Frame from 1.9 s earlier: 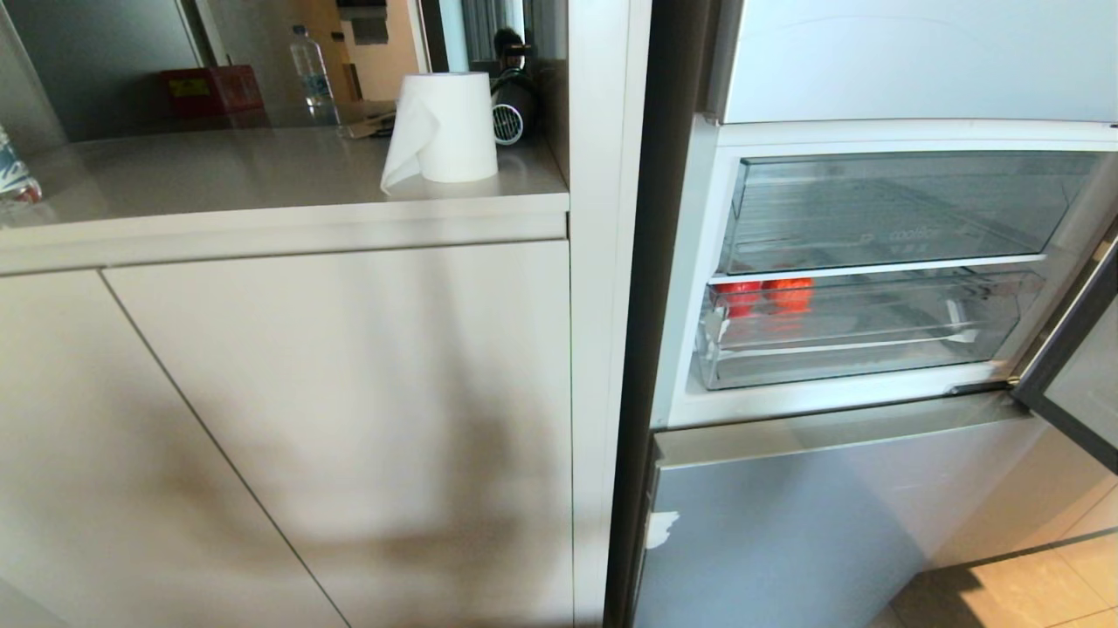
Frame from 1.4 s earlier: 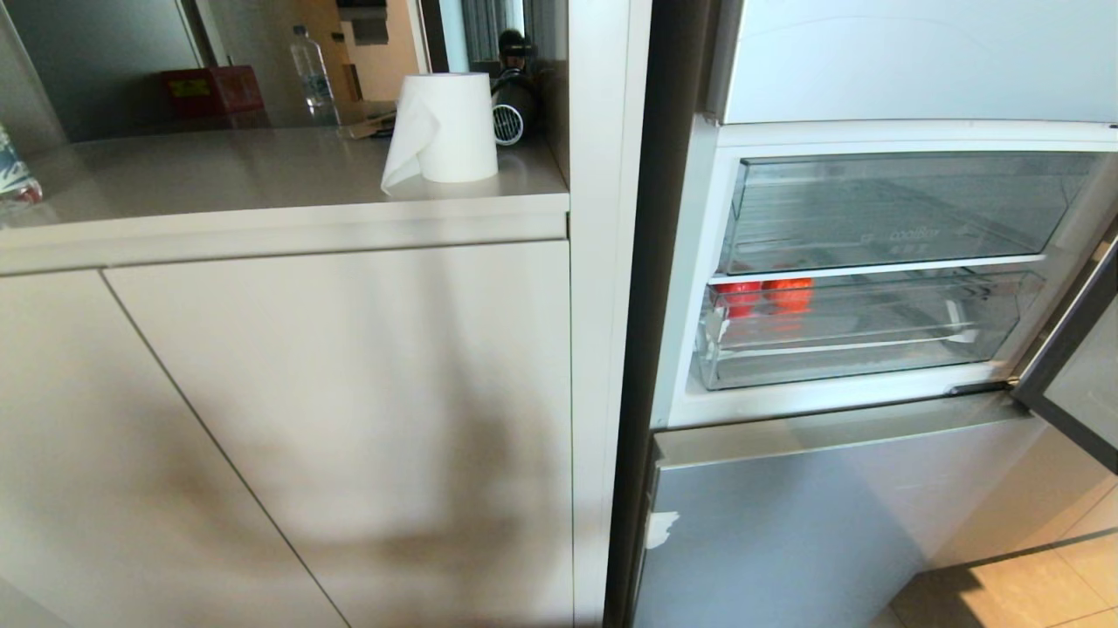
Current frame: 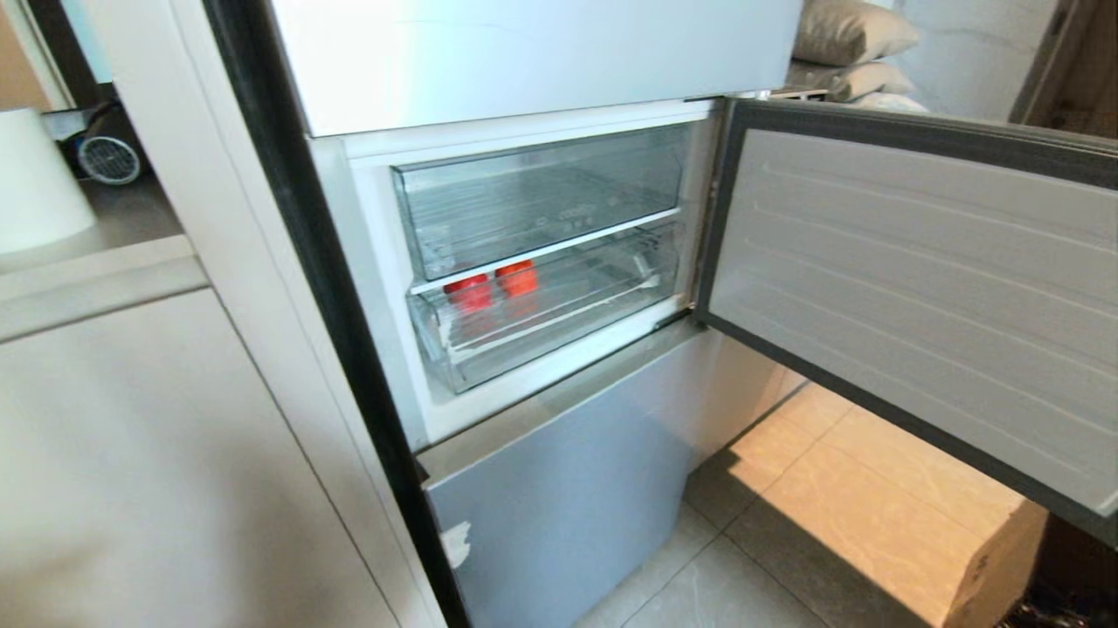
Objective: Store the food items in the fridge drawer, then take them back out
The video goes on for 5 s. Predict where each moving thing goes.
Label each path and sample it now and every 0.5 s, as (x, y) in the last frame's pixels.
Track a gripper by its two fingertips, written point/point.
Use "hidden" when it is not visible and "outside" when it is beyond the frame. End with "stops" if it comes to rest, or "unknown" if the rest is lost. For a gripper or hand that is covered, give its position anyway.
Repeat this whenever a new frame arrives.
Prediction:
silver fridge door: (935, 284) (902, 281) (882, 279) (882, 279) (882, 279) (882, 280) (881, 282) (871, 298) (855, 322) (840, 347) (742, 350)
clear plastic fridge drawer: (545, 298) (508, 303) (486, 305) stops
red apple: (468, 291) (431, 297) (409, 300) stops
small orange pumpkin: (517, 277) (481, 281) (459, 283) stops
robot's right gripper: outside outside outside outside outside outside outside outside outside outside (923, 307)/(924, 308)

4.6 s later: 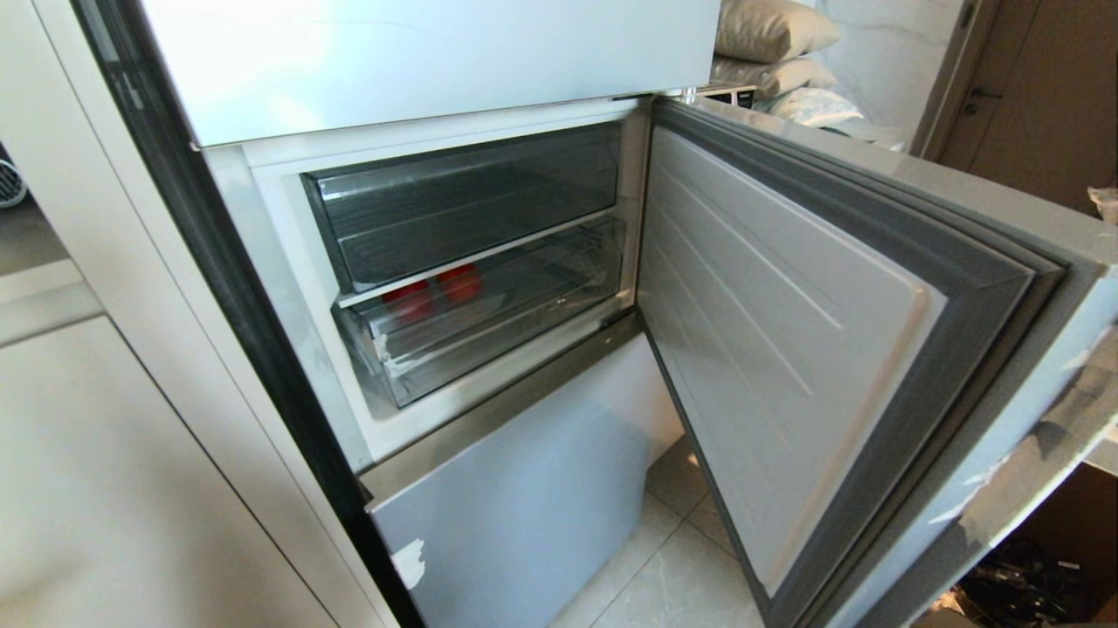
silver fridge door: (817, 356) (723, 349) (628, 342) (513, 306) (476, 283) stops
robot's right gripper: outside (874, 315)/(875, 316) (711, 295)/(712, 295) (582, 276)/(584, 276) (577, 290)/(578, 290) (682, 362)/(683, 361) (1044, 491)/(1046, 490) outside outside stops

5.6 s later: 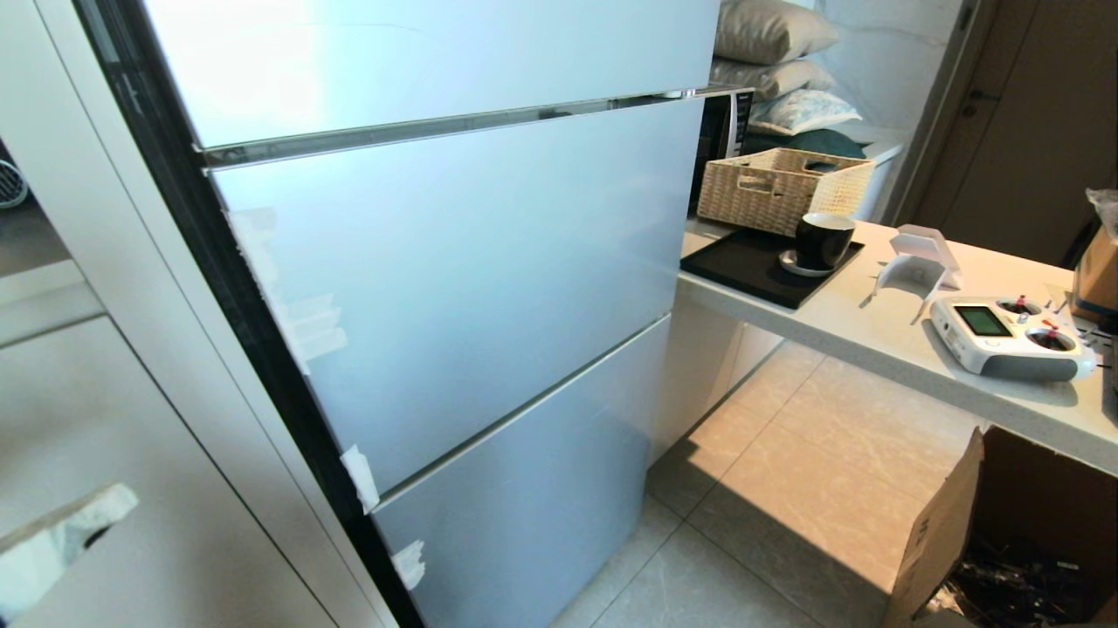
silver fridge door: (472, 279) (472, 279) (472, 279) (472, 279) (472, 279) (472, 280) (482, 289) (499, 297) (629, 309) (758, 321) (877, 318)
robot's left gripper: (112, 466)/(114, 466) (206, 317)/(208, 316) (216, 282)/(218, 280) (241, 275)/(244, 273) (258, 277)/(260, 275) (277, 286)/(279, 284) (294, 298)/(296, 296) (316, 309)/(318, 308) (330, 416)/(331, 417) (276, 478)/(276, 479) (163, 489)/(166, 491)

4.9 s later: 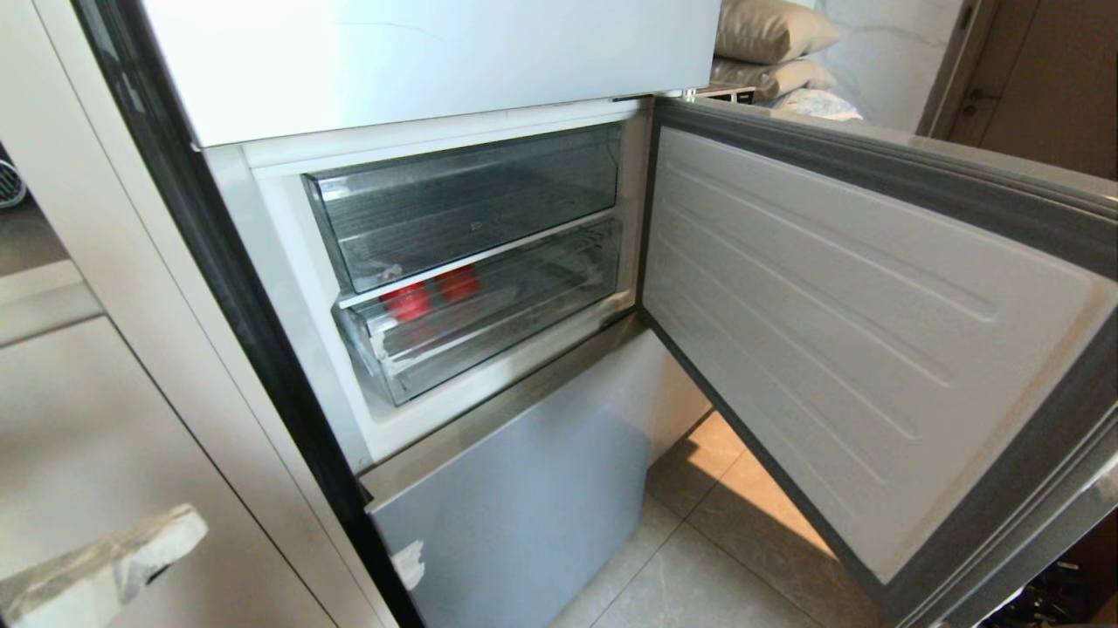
silver fridge door: (870, 331) (882, 288) (882, 275) (882, 278) (882, 283) (882, 283) (882, 283) (882, 283) (894, 287) (1005, 309) (1073, 344)
clear plastic fridge drawer: (486, 305) (486, 305) (486, 305) (486, 305) (486, 305) (486, 305) (486, 305) (486, 305) (495, 302) (632, 300) (808, 316)
red apple: (409, 300) (409, 300) (409, 300) (409, 300) (409, 300) (409, 300) (409, 300) (409, 300) (415, 299) (542, 287) (689, 289)
small orange pumpkin: (459, 283) (459, 283) (459, 283) (459, 283) (459, 283) (459, 283) (459, 283) (459, 283) (467, 281) (592, 277) (740, 286)
robot's left gripper: (187, 481)/(190, 483) outside outside outside outside outside outside stops

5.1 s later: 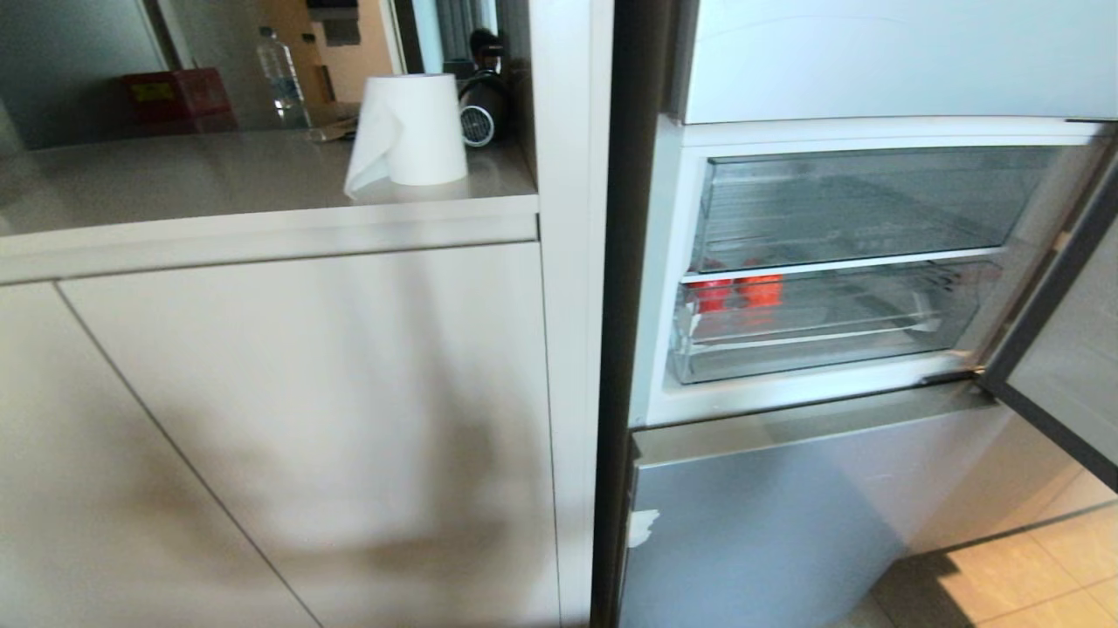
clear plastic fridge drawer: (832, 319) (996, 361) (1008, 366) stops
red apple: (709, 290) (860, 314) (875, 319) stops
small orange pumpkin: (760, 288) (923, 320) (938, 324) stops
robot's right gripper: outside outside outside (1033, 507)/(1035, 507) (885, 419)/(922, 416) (863, 390)/(928, 385) (845, 371)/(920, 369) (837, 362)/(915, 364) (835, 352)/(914, 356) (836, 349)/(900, 352) (842, 346)/(845, 346)

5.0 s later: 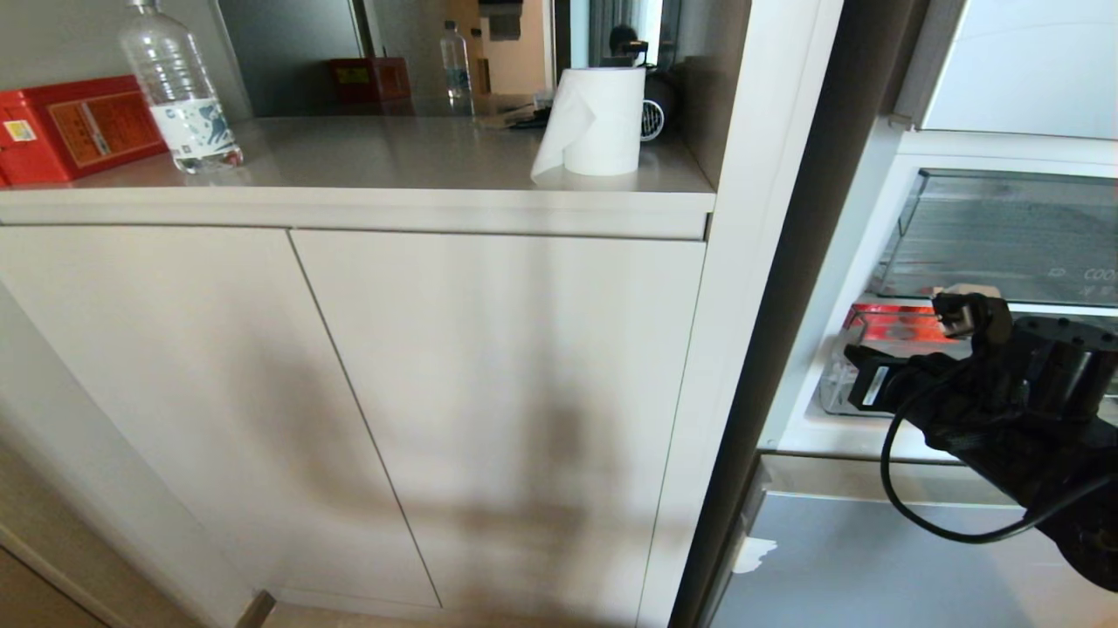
clear plastic fridge drawer: (1008, 366) (1015, 374) (1023, 386) (1028, 392) (1028, 395) (1029, 396) (1029, 396) (1029, 396) (1029, 396) (1031, 399) (1043, 418)
red apple: (875, 319) (880, 324) (891, 334) (897, 340) (897, 342) (898, 344) (898, 344) (898, 344) (898, 344) (900, 345) (915, 361)
small orange pumpkin: (938, 324) (945, 328) (960, 338) (969, 346) (970, 349) (971, 351) (971, 351) (971, 351) (971, 351) (973, 351) (990, 366)
robot's right gripper: (842, 346)/(845, 346) (850, 363)/(854, 363) (885, 386)/(889, 386) (909, 393)/(913, 393) (925, 409)/(927, 410) (952, 438)/(954, 438) (1032, 400)/(1034, 401) (986, 334)/(988, 334) (940, 324)/(942, 324) (964, 361)/(966, 361) (1018, 390)/(1020, 390)

